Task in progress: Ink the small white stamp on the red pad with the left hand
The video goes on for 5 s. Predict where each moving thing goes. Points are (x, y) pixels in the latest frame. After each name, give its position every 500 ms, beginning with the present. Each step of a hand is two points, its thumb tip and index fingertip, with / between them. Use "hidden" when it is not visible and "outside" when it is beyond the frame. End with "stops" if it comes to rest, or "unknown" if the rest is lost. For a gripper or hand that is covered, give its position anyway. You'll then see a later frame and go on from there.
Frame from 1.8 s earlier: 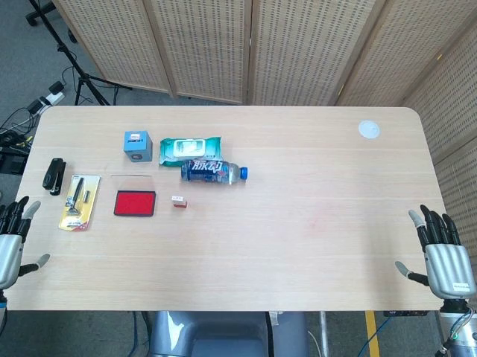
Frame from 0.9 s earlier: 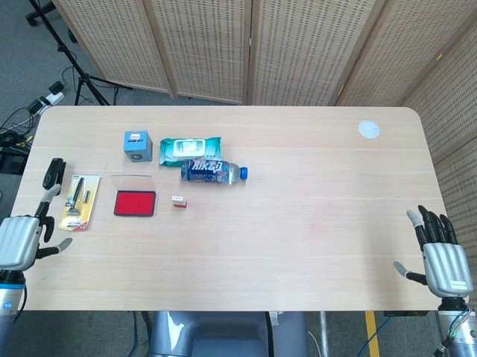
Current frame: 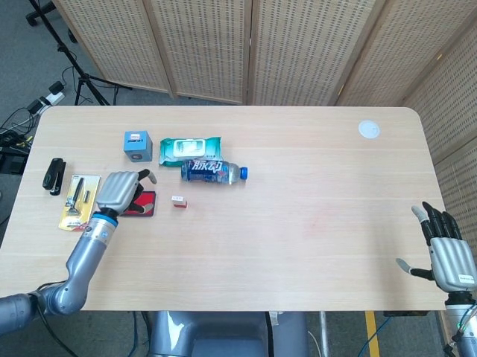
small white stamp: (180, 202) (180, 202) (180, 202) (180, 202) (180, 202) (174, 198) (153, 197) (126, 199) stops
left hand: (152, 205)/(156, 183) (167, 199)/(170, 183) (174, 203)/(177, 190) (180, 204)/(182, 195) (178, 202)/(179, 197) (170, 200)/(172, 194) (149, 201)/(151, 194) (123, 203)/(124, 196) stops

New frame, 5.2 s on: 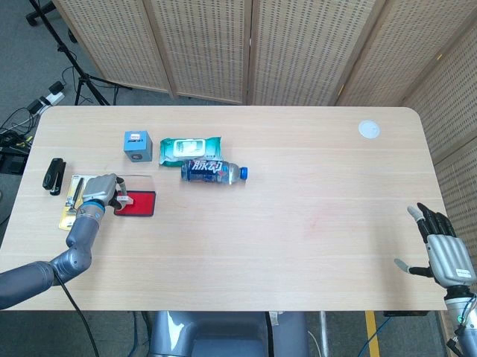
small white stamp: (125, 200) (126, 200) (127, 198) (152, 202) (164, 205) (165, 207) (165, 209) (164, 212) stops
left hand: (124, 202)/(125, 196) (125, 203)/(127, 196) (125, 201)/(127, 194) (149, 205)/(151, 197) (160, 208)/(162, 200) (161, 209)/(164, 201) (162, 210)/(165, 201) (162, 211)/(165, 201) (162, 212)/(164, 202) (161, 215)/(163, 205) (154, 214)/(157, 197)

